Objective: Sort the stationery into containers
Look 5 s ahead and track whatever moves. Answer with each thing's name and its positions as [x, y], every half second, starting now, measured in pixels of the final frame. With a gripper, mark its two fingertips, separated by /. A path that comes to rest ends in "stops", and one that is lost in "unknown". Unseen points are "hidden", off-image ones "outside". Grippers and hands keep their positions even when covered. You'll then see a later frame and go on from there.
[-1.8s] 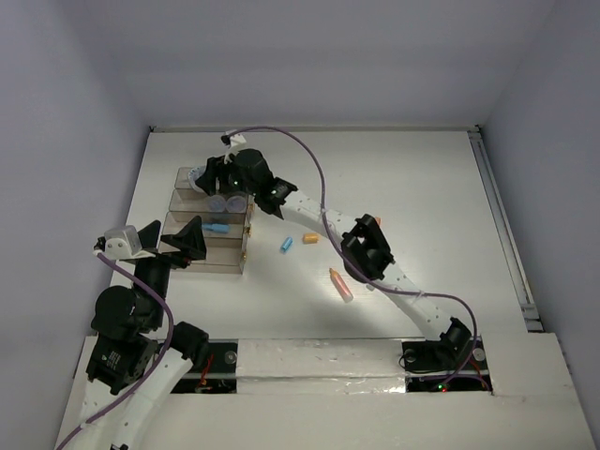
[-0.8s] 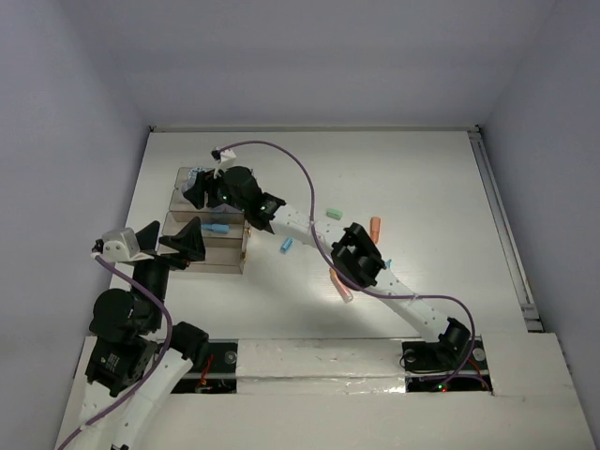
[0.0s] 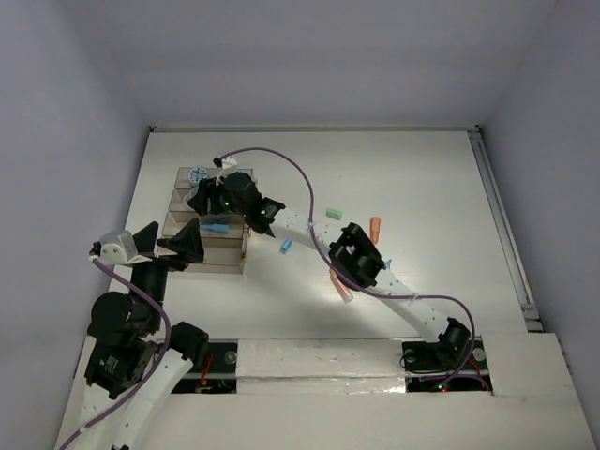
left gripper: [156, 222]/[196, 218] [173, 220]/[211, 217] [199, 216]/[234, 215] [247, 216]/[279, 217] [335, 223]/[363, 230] [362, 224]/[386, 232] [368, 228]/[383, 231] [355, 211]/[366, 213] [304, 196]/[314, 199] [228, 217]/[235, 223] [210, 227]/[215, 234]
right gripper: [188, 203]/[201, 185] [220, 190]/[236, 180] [268, 170]/[289, 175] [323, 164]/[346, 181] [385, 188]/[406, 214] [405, 190]/[426, 225] [397, 196]/[419, 229] [394, 197]/[417, 231] [390, 200]/[414, 233] [379, 204]/[405, 233] [372, 206]/[399, 234]

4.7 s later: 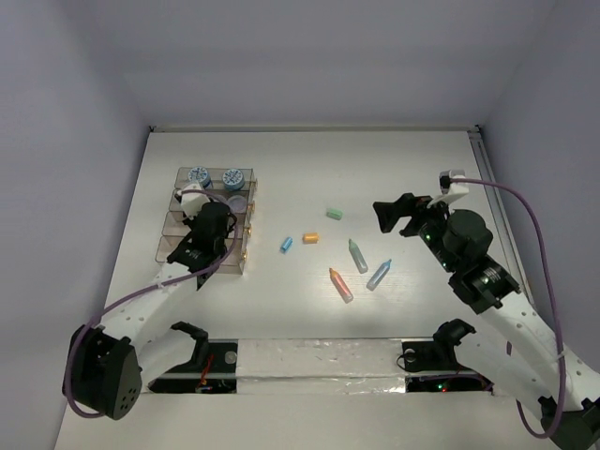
blue highlighter: [379, 275] [379, 275] [379, 275] [379, 275] [379, 275] [379, 275] [379, 275] [380, 275] [384, 276] [378, 265] [355, 242]
left gripper: [212, 225]/[217, 233] [209, 227]/[213, 235] [205, 230]/[209, 238] [205, 229]/[209, 242] [217, 214]/[234, 227] [255, 217]/[282, 228] [314, 260]/[335, 280] [316, 262]/[335, 288] [317, 265]/[335, 291] [319, 268]/[338, 295] [323, 269]/[344, 295]
right gripper: [374, 205]/[401, 233] [371, 206]/[398, 234] [367, 207]/[396, 234] [367, 207]/[395, 234] [356, 215]/[383, 233] [355, 233]/[378, 243] [375, 258]/[394, 267] [375, 267]/[393, 277] [378, 269]/[392, 277] [372, 261]/[384, 266] [349, 237]/[360, 242]

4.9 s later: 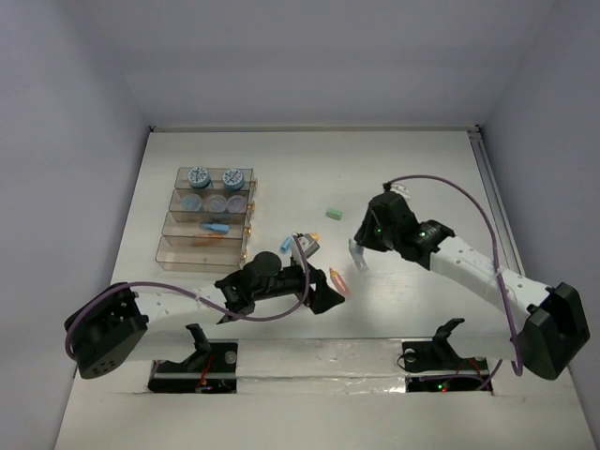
blue highlighter: [361, 243] [334, 240] [332, 243] [325, 241] [312, 238] [269, 235] [262, 237] [264, 241] [270, 244] [279, 245] [293, 231]
blue highlighter cap: [286, 245] [286, 245] hidden hidden hidden [286, 245] [286, 245] [286, 245] [288, 234] [293, 220] [310, 193]
left gripper: [323, 274]/[344, 300] [320, 252]/[344, 275] [318, 237]/[341, 257] [315, 238]/[335, 255] [306, 245]/[321, 253] [266, 247]/[278, 249] [258, 249]/[271, 251] [260, 252]/[272, 254] [267, 255]/[278, 257] [275, 255]/[286, 258] [290, 242]/[302, 245]
right gripper: [355, 238]/[367, 243] [329, 236]/[340, 239] [327, 242]/[338, 245] [321, 241]/[333, 245] [309, 242]/[331, 250] [308, 246]/[322, 252] [297, 246]/[308, 250] [283, 244]/[294, 248] [284, 234]/[294, 238] [290, 220]/[298, 223] [307, 195]/[315, 199]

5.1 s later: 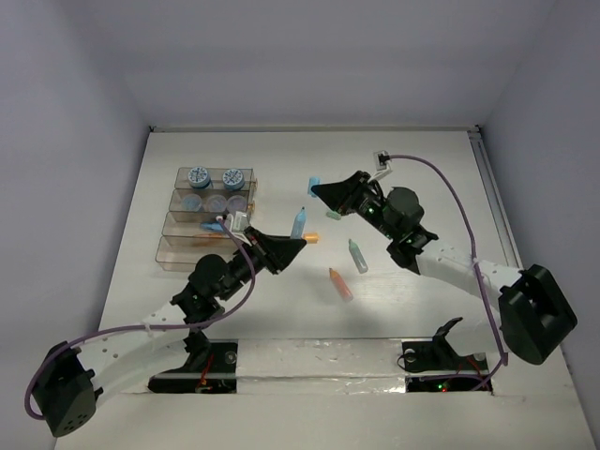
blue highlighter: [297, 227] [296, 221] [295, 220] [294, 219] [293, 217] [291, 215] [291, 218] [290, 222] [288, 228] [279, 219] [257, 204]
blue highlighter cap: [314, 187] [304, 187] [303, 188] [301, 190] [299, 192] [297, 194] [294, 199] [292, 203] [288, 209] [275, 202] [243, 188]
left gripper: [294, 238]/[307, 242] [293, 232]/[305, 235] [292, 232]/[305, 234] [292, 230]/[304, 233] [291, 229]/[303, 232] [290, 228]/[302, 231] [290, 232]/[302, 236] [291, 236]/[302, 241] [289, 241]/[299, 246] [284, 231]/[294, 235] [267, 215]/[277, 214]
right gripper: [311, 188]/[319, 192] [303, 190]/[310, 194] [303, 191]/[309, 195] [301, 193]/[308, 197] [298, 196]/[306, 199] [296, 198]/[304, 202] [294, 203]/[301, 207] [291, 208]/[298, 211] [288, 215]/[295, 218] [290, 244]/[301, 249] [298, 275]/[320, 284]

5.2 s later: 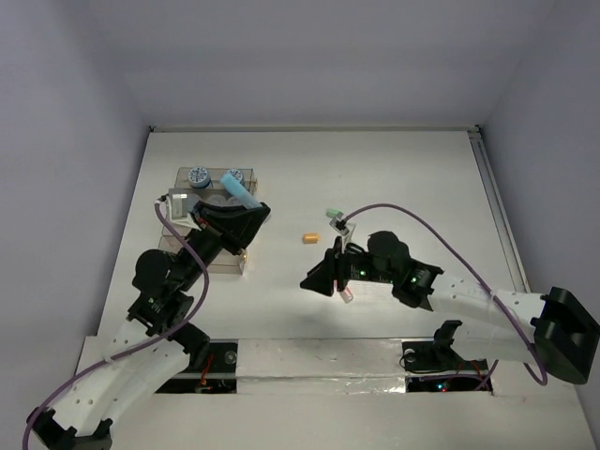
blue highlighter: [248, 200] [223, 222] [202, 242] [194, 252] [197, 253] [207, 255] [210, 255] hidden [210, 255] stops
blue highlighter cap: [231, 184] [208, 212] [189, 235] [181, 247] [184, 248] hidden hidden [195, 252] stops
green highlighter: hidden [357, 256] hidden hidden hidden hidden [357, 256] [357, 256] [359, 253] [355, 239] [331, 225]
left gripper: [260, 210]/[269, 206] [235, 230]/[243, 226] [216, 248]/[223, 245] [207, 259]/[214, 254] [208, 262]/[218, 244] [208, 259]/[220, 229] [243, 244]/[257, 218] [284, 246]/[297, 232] [302, 249]/[316, 246] [312, 241]/[327, 253] [313, 237]/[331, 250]
right gripper: [301, 285]/[328, 294] [311, 270]/[346, 277] [318, 264]/[354, 274] [322, 266]/[359, 277] [321, 269]/[358, 278] [326, 266]/[359, 276] [341, 257]/[365, 264] [348, 252]/[367, 253] [354, 247]/[364, 246] [350, 234]/[360, 236] [325, 216]/[335, 222]

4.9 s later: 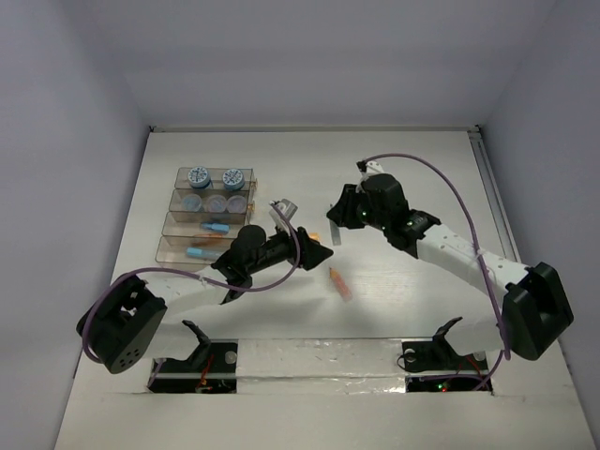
green highlighter: [334, 225] [318, 226] [306, 225] [295, 228] [287, 231] stops
left gripper: [314, 238]/[333, 252] [309, 233]/[325, 243] [304, 230]/[319, 236] [294, 233]/[308, 237] [287, 236]/[300, 239] stops
right gripper: [328, 216]/[338, 222] [313, 218]/[323, 223] [305, 220]/[326, 229] [324, 222]/[343, 231] [338, 226]/[348, 230] [337, 218]/[347, 220] [336, 208]/[346, 210] [334, 206]/[349, 207] [324, 208]/[341, 208] stops

